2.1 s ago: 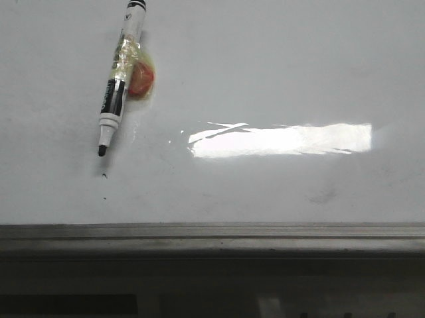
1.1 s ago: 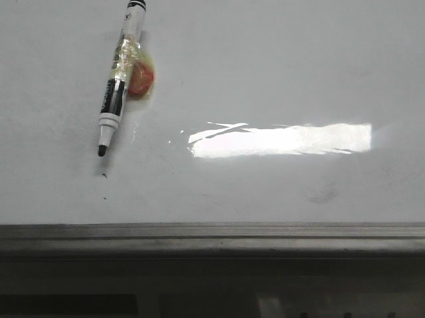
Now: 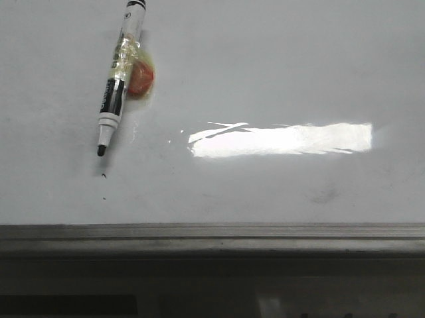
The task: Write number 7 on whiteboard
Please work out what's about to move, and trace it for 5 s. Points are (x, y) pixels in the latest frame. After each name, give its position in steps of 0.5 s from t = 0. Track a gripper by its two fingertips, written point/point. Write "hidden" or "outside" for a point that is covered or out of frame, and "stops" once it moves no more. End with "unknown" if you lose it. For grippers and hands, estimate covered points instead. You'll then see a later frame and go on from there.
black marker with taped red magnet: (124, 74) (124, 74) (124, 74) (124, 74) (124, 74) (124, 75) (127, 85) (142, 62) (159, 5) (154, 3) (142, 3)
left gripper: outside outside outside outside (107, 85)/(65, 105) (134, 107)/(97, 118) (124, 135)/(103, 136) (128, 132)/(119, 124) (145, 96)/(144, 82) (140, 103)/(146, 84) (138, 99)/(145, 79)

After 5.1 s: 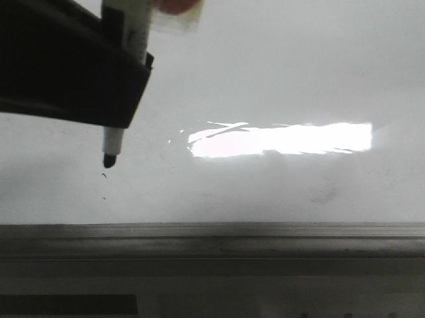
black marker with taped red magnet: (139, 3) (124, 18) (120, 21) (160, 23) (260, 21) (319, 3) (331, 7) (343, 10) hidden (212, 6) (228, 7)
left gripper: (137, 99)/(145, 78) (118, 122)/(142, 93) (120, 109)/(144, 83) (127, 86)/(149, 66) outside outside outside outside outside outside outside

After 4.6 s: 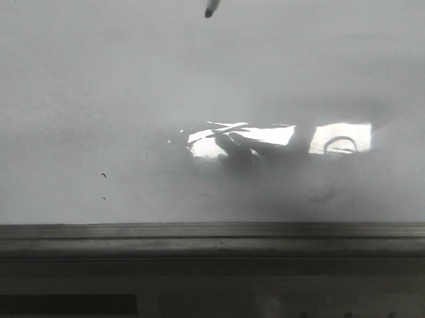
black marker with taped red magnet: (212, 6) (232, 7) (247, 10) (259, 14) (276, 17) (306, 19) (307, 39) (308, 89) (312, 51) (307, 17) (245, 24)
left gripper: outside outside outside outside outside outside outside outside outside (117, 66)/(108, 55) (187, 52)/(181, 36)
right gripper: outside outside (223, 13)/(240, 3) (233, 29)/(250, 12) (250, 41)/(266, 20) (282, 45)/(298, 24) (279, 74)/(293, 50) (271, 139)/(283, 111) outside outside (230, 11)/(254, 5)

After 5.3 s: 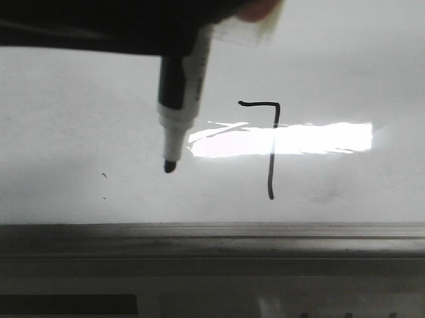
black marker with taped red magnet: (194, 30) (181, 30) (179, 33) (177, 34) (167, 29) (148, 23) (129, 17) (126, 22) (118, 25) (111, 26) (115, 32)
left gripper: (196, 23)/(193, 10) (186, 30)/(183, 13) (182, 37)/(182, 17) (179, 37)/(179, 18) (173, 35)/(174, 17) (179, 42)/(182, 26) (185, 50)/(191, 36) (185, 56)/(191, 42) (188, 47)/(194, 33) (182, 36)/(183, 28) (153, 67)/(145, 64)
right gripper: (193, 17)/(216, 7) (186, 13)/(206, 5) (186, 19)/(206, 8) (185, 19)/(205, 9) (179, 15)/(199, 5) outside outside outside outside outside outside

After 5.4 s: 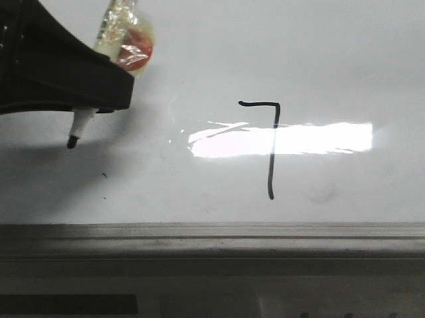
black marker with taped red magnet: (118, 37) (105, 30) (135, 89) (139, 86) (131, 78) (114, 81) (104, 87) stops
left gripper: (130, 93)/(115, 93) (123, 81)/(103, 83) (156, 131)/(126, 133) (161, 125)/(129, 128) (181, 109)/(127, 124) (185, 84)/(92, 112) (137, 61)/(57, 78) (58, 15)/(20, 7) outside outside outside

